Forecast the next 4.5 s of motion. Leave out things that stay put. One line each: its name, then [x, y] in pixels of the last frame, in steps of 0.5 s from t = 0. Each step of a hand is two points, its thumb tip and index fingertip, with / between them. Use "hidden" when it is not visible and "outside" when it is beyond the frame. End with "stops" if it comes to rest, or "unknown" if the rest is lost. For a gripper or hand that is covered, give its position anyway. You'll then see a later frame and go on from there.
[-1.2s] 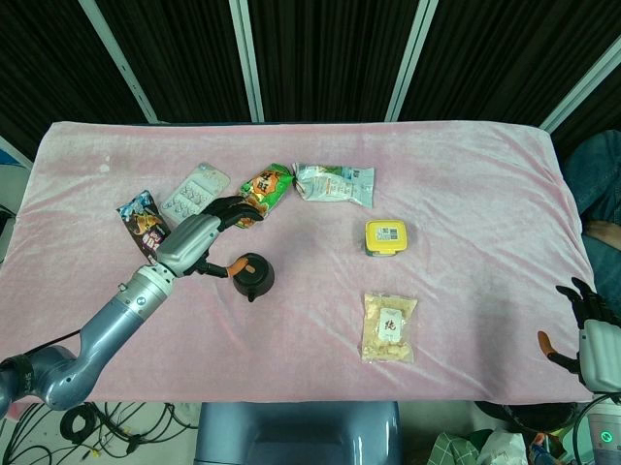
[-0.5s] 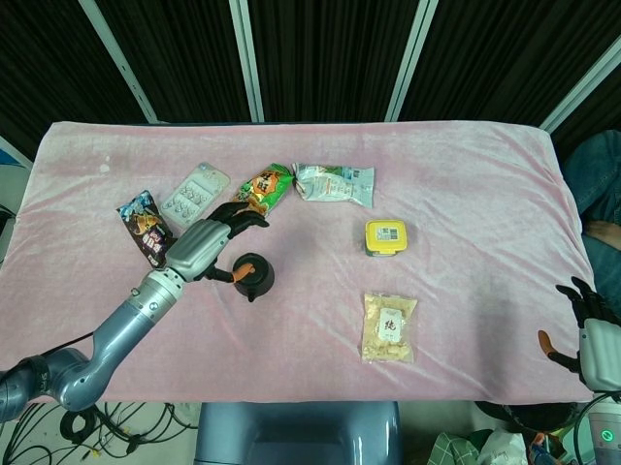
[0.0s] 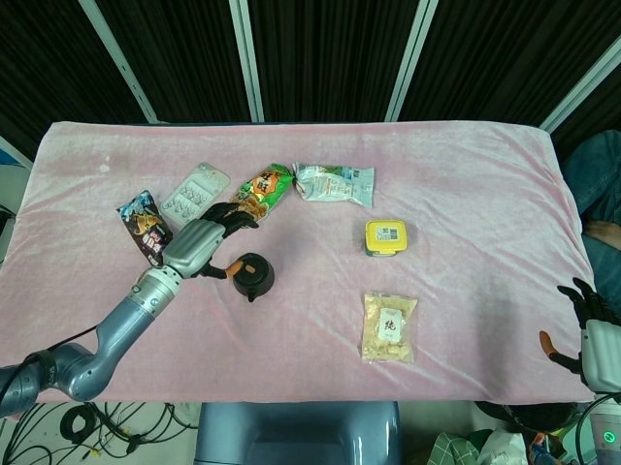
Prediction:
black teapot lid: [251, 268] [251, 268] [251, 268] [252, 268] [252, 268] [254, 267] [255, 262] [226, 260] [184, 294] [190, 307]
left robot hand: [242, 263]/[258, 227] [237, 273]/[250, 245] [245, 278]/[254, 260] [252, 275]/[256, 264] [253, 272]/[254, 263] [255, 270]/[256, 261] [256, 264]/[259, 255] [227, 263]/[230, 254] [184, 296]/[188, 288] [190, 309]/[194, 300]

